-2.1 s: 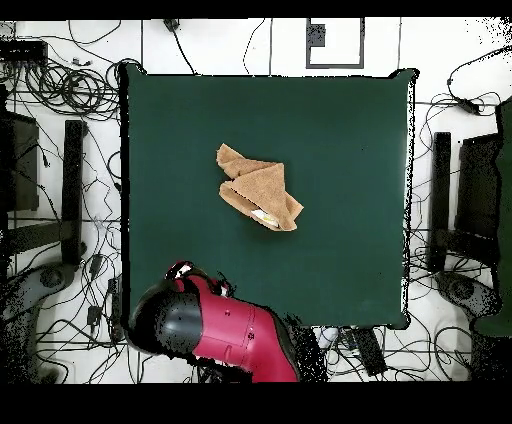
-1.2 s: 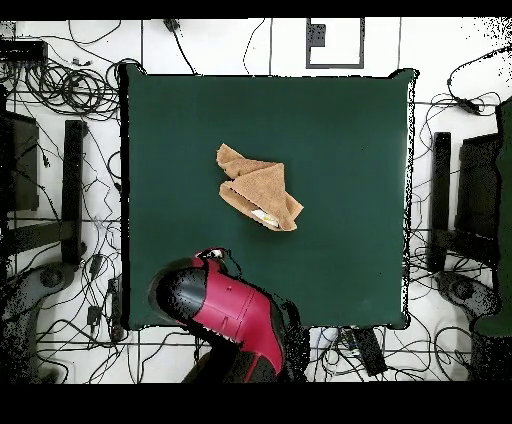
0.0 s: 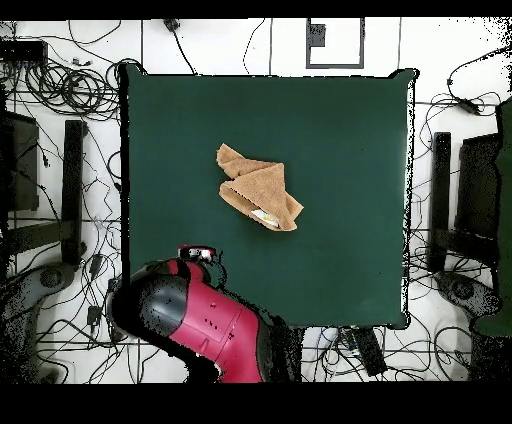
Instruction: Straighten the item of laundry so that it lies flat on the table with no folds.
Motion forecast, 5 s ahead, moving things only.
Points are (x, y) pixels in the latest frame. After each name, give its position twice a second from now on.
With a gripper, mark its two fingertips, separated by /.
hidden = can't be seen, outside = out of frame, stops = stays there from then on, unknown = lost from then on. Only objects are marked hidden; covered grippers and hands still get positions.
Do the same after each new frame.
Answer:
red robot arm's gripper: (206, 253)/(220, 254) (210, 253)/(225, 254) (217, 253)/(231, 254) (237, 246)/(251, 248) (288, 232)/(301, 235) (313, 238)/(326, 242) (300, 242)/(310, 245) (297, 241)/(309, 245) (292, 235)/(304, 239) (280, 224)/(291, 228) (243, 219)/(255, 223)

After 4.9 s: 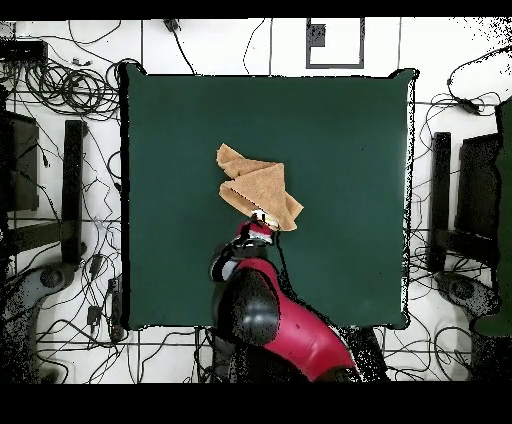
red robot arm's gripper: (254, 214)/(266, 218) (197, 239)/(210, 243) (205, 246)/(218, 249) (225, 246)/(237, 249) (244, 244)/(257, 248) (249, 249)/(262, 253) (251, 250)/(264, 254) (260, 244)/(273, 248) (266, 228)/(278, 232) (272, 211)/(285, 215) (286, 198)/(298, 202)

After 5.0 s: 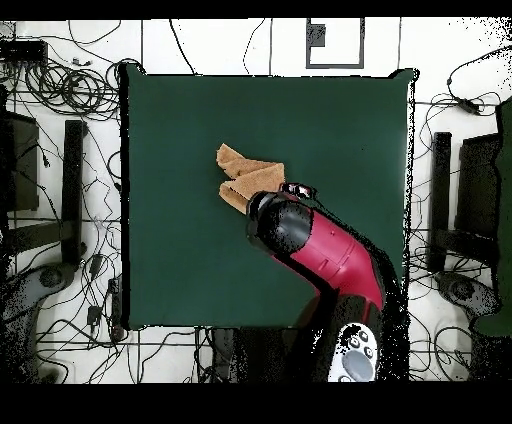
red robot arm's gripper: (286, 198)/(298, 202) (286, 180)/(299, 182) (275, 163)/(287, 166) (291, 171)/(302, 173) (281, 180)/(293, 182) (255, 187)/(268, 190) (262, 185)/(275, 189) (261, 193)/(274, 197) (231, 206)/(244, 208) (224, 217)/(236, 219) (236, 222)/(249, 224)

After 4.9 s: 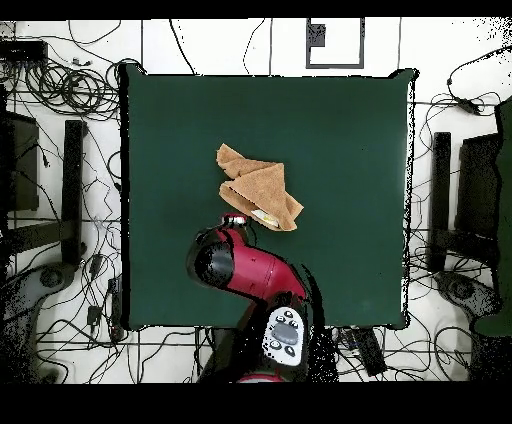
red robot arm's gripper: (233, 222)/(246, 224) (250, 222)/(262, 223) (257, 213)/(270, 215) (278, 214)/(291, 216) (305, 207)/(316, 211) (293, 213)/(304, 217) (288, 211)/(300, 215) (283, 207)/(295, 211) (271, 204)/(282, 208) (262, 201)/(273, 205) (256, 203)/(267, 206)

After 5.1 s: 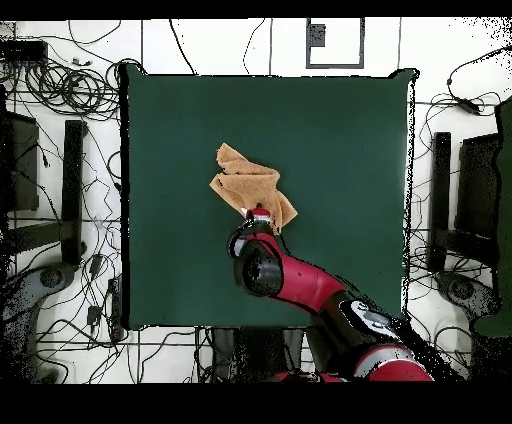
tan towel: (252, 191) (250, 192) (250, 192) (251, 191) (253, 190) (253, 190) (248, 202) (250, 210) (240, 224) (203, 242) (198, 232)
red robot arm's gripper: (254, 203)/(266, 206) (248, 205)/(257, 207) (251, 206)/(255, 206) (253, 208)/(256, 209) (256, 209)/(259, 210) (256, 210)/(259, 210) (246, 223)/(250, 224) (245, 226)/(248, 226) (228, 229)/(231, 230) (190, 239)/(193, 240) (196, 231)/(200, 231)

